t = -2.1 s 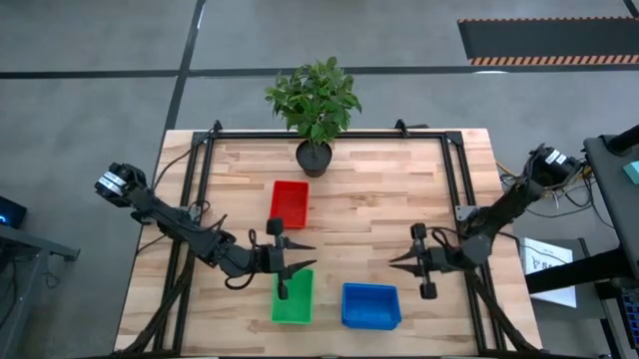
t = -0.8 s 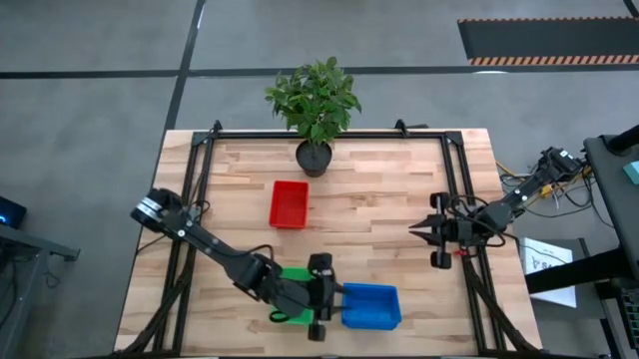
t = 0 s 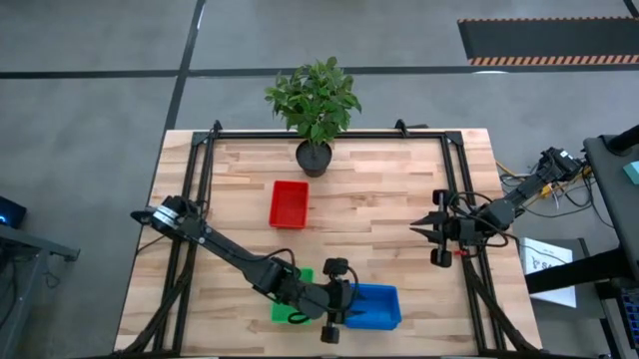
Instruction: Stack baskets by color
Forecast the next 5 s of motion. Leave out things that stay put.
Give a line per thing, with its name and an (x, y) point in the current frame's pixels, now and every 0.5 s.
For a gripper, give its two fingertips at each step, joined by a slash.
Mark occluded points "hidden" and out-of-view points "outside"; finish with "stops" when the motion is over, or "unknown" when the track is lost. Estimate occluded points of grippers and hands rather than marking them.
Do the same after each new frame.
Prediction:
robot's left gripper: (366, 300)/(365, 311) (368, 308)/(365, 323) (367, 306)/(364, 325) (365, 316)/(363, 329) (364, 321)/(364, 321) (371, 313)/(371, 313) (368, 315)/(368, 315) (364, 316)/(364, 316) stops

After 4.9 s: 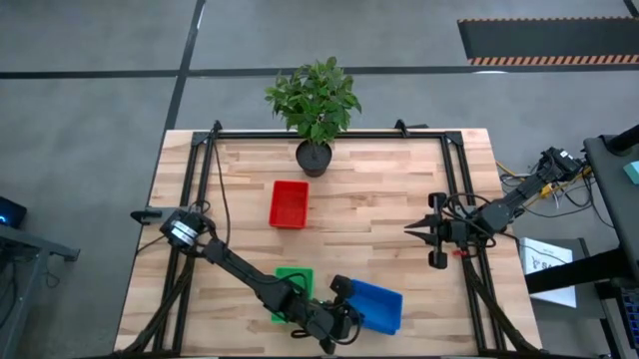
robot's left gripper: (364, 317)/(363, 320) (364, 316)/(362, 323) (361, 314)/(358, 322) (359, 316)/(358, 318) (359, 316)/(359, 316) (358, 314)/(358, 317) (355, 309)/(352, 318) (321, 272)/(320, 272) (281, 224)/(281, 225) (263, 219)/(263, 220) (259, 216)/(259, 217)
robot's right gripper: (405, 230)/(405, 228) (405, 230)/(405, 228) (405, 230)/(405, 228) (405, 230)/(405, 228) (405, 230)/(405, 228) (405, 230)/(405, 229) (405, 232)/(405, 230) (404, 234)/(404, 232) (399, 216)/(400, 214) (409, 217)/(409, 216) (409, 214)/(409, 212)

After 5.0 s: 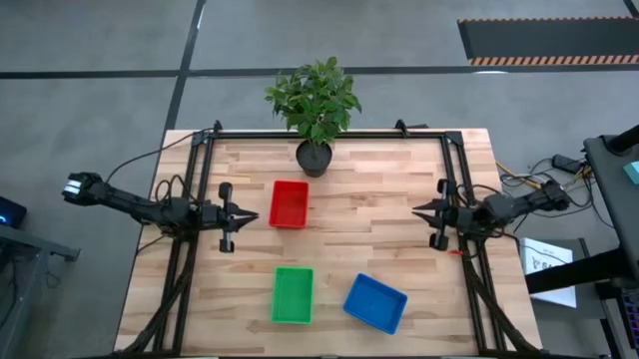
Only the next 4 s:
robot's left gripper: (259, 216)/(259, 217) (261, 212)/(261, 212) (265, 216)/(265, 217) (270, 222)/(270, 223) (270, 227)/(270, 228) stops

